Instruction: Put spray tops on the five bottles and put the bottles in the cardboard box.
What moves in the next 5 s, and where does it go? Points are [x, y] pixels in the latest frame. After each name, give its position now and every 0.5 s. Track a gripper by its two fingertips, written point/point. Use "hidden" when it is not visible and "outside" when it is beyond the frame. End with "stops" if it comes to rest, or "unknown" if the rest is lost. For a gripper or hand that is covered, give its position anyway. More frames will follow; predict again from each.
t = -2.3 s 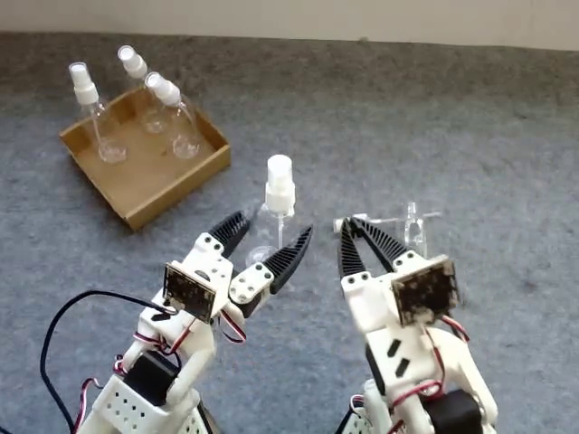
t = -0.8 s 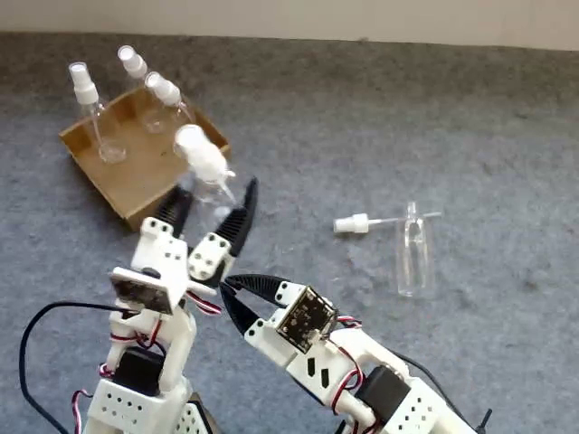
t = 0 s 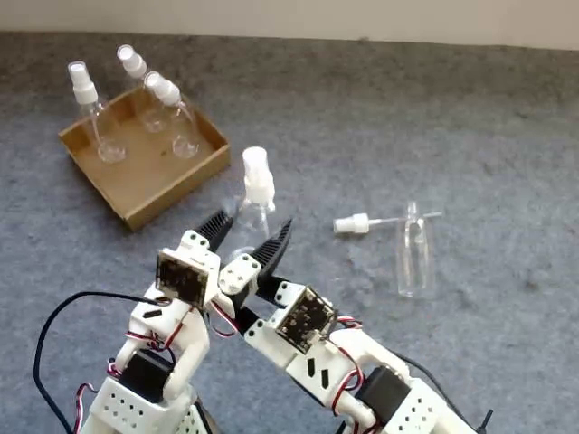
clear bottle with white spray top: [251, 208] [250, 209] [232, 217] [203, 210] [144, 186] [137, 179] [128, 155] [120, 132] [114, 114] [119, 117] [124, 120]
left gripper: [233, 204]/[292, 218] [234, 214]/[289, 224] [223, 221]/[280, 229] [192, 210]/[250, 212] [124, 178]/[188, 171] [111, 173]/[178, 166] [110, 155]/[169, 149] [109, 138]/[160, 133] [109, 124]/[153, 119] [111, 124]/[154, 118] [114, 124]/[156, 117]

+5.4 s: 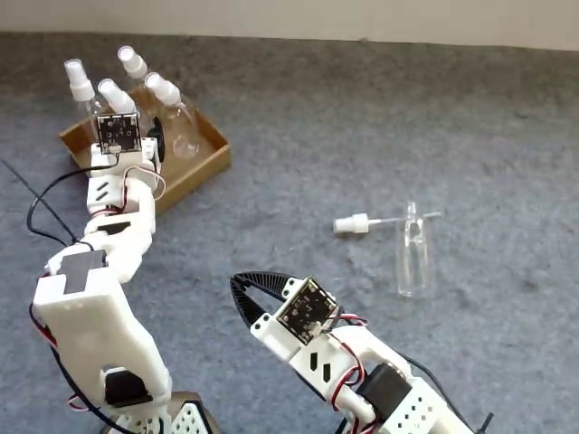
left gripper: [116, 124]/[157, 117] [116, 124]/[157, 117] [112, 124]/[153, 117] [114, 131]/[156, 124] [115, 137]/[158, 132] [116, 141]/[159, 135] [113, 143]/[161, 138] [110, 148]/[164, 142] [107, 161]/[166, 156] [127, 185]/[188, 184] [161, 212]/[222, 218]
right gripper: [230, 278]/[234, 275] [230, 278]/[234, 275] [230, 278]/[234, 275] [234, 275]/[238, 271] [238, 271]/[243, 267] [240, 269]/[244, 266] [240, 269]/[244, 266] [240, 269]/[244, 266] [240, 269]/[244, 266] [277, 263]/[282, 260] [338, 251]/[344, 249]

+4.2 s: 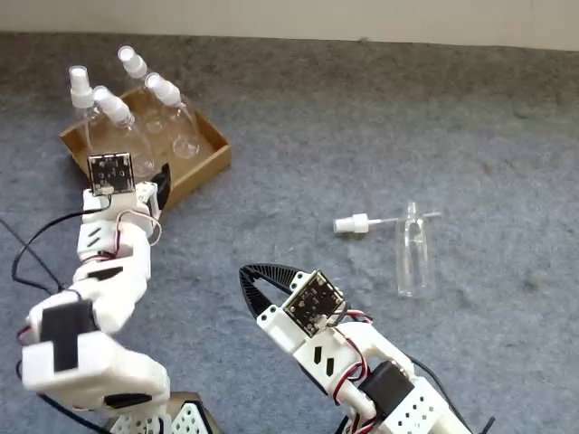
left gripper: [106, 169]/[167, 164] [141, 196]/[201, 197] [175, 223]/[236, 231] [210, 250]/[270, 265] [229, 257]/[288, 277] [267, 251]/[319, 276] [328, 250]/[370, 280] [352, 230]/[394, 253] [370, 228]/[415, 246] [381, 255]/[427, 275] [381, 263]/[427, 285]
right gripper: [240, 269]/[244, 266] [301, 258]/[306, 256] [363, 247]/[369, 245] [424, 235]/[431, 235] [482, 261]/[488, 262] [504, 300]/[509, 303] [504, 342]/[509, 347] [497, 363]/[501, 368] [500, 370]/[505, 374] stops

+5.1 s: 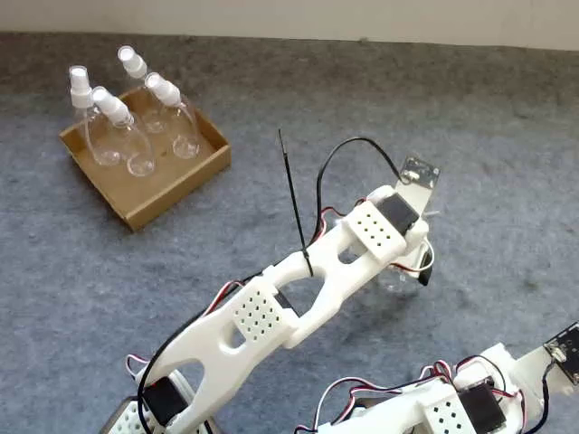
clear plastic bottle: [404, 250] [404, 250] [407, 238] [412, 218] [403, 158] [413, 117] [370, 160] [327, 203] [300, 210] [273, 217] [251, 215]
left gripper: [380, 264]/[426, 286] [380, 265]/[424, 288] [379, 254]/[419, 277] [378, 233]/[413, 259] [362, 184]/[396, 207] [364, 152]/[398, 175] [319, 193]/[356, 217] [274, 234]/[314, 260] [258, 230]/[302, 254] [242, 226]/[289, 247] [223, 219]/[276, 237]
right gripper: [500, 370]/[505, 374] [500, 370]/[505, 374] [500, 370]/[505, 374] [500, 370]/[505, 374] [498, 367]/[503, 372] [493, 362]/[498, 366] [486, 351]/[491, 355] [479, 340]/[485, 344] [467, 328]/[473, 331] [454, 316]/[460, 318] [414, 298]/[421, 297]

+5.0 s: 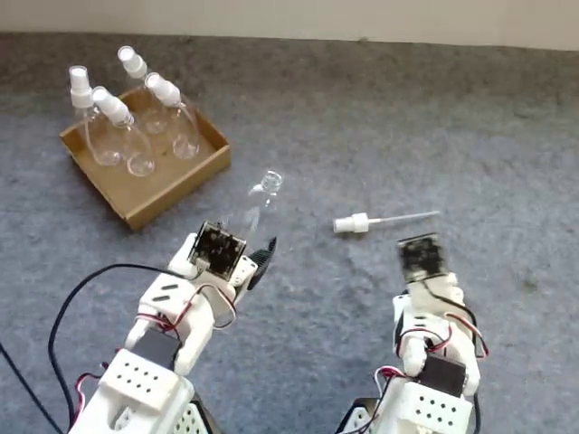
clear plastic bottle: [251, 215] [247, 205] [247, 203] [244, 202] [241, 201] [238, 200] [240, 201] [246, 206] [260, 218] [286, 242] [309, 264]
white spray top with tube: [376, 221] [376, 221] [376, 221] [376, 221] [376, 221] [376, 221] hidden hidden [385, 181] [402, 168] [415, 161]
left gripper: [223, 219]/[276, 237] [222, 204]/[274, 221] [222, 202]/[274, 218] [218, 201]/[271, 216] [214, 201]/[269, 214] [211, 201]/[266, 212] [213, 202]/[268, 214] [221, 205]/[275, 220] [234, 216]/[287, 235] [256, 237]/[307, 262] [276, 257]/[326, 289]
right gripper: [414, 298]/[421, 297] [401, 293]/[407, 291] [398, 268]/[408, 264] [382, 257]/[389, 244] [365, 246]/[371, 224] [349, 235]/[352, 204] [357, 220]/[360, 205] [352, 193]/[361, 179] [358, 169]/[374, 158] [380, 149]/[406, 145] [399, 136]/[431, 139]

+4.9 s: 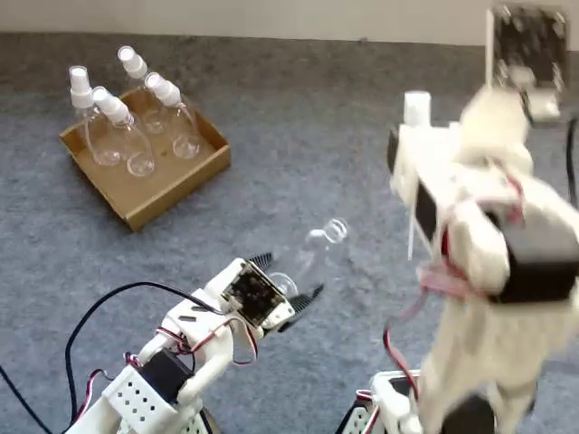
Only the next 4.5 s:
clear plastic bottle: [307, 260] [318, 278] [323, 286] [323, 286] [323, 286] [323, 279] [317, 269] [314, 264] [308, 256] [289, 231]
white spray top with tube: [415, 158] [412, 173] [402, 185] [387, 195] [375, 202] [360, 217] [343, 228] [335, 231] [327, 223] [305, 188]
left gripper: [273, 254]/[324, 285] [287, 269]/[334, 304] [293, 275]/[338, 311] [293, 275]/[338, 311] [293, 275]/[338, 311] [298, 268]/[342, 304] [290, 257]/[338, 291] [288, 251]/[335, 285] [283, 246]/[330, 277] [267, 235]/[317, 251]
right gripper: [398, 134]/[431, 136] [403, 145]/[433, 154] [392, 168]/[429, 175] [375, 176]/[412, 180] [362, 183]/[394, 184] [350, 195]/[379, 199] [335, 212]/[363, 212] [328, 214]/[357, 214] [327, 214]/[357, 214] [334, 224]/[363, 219]

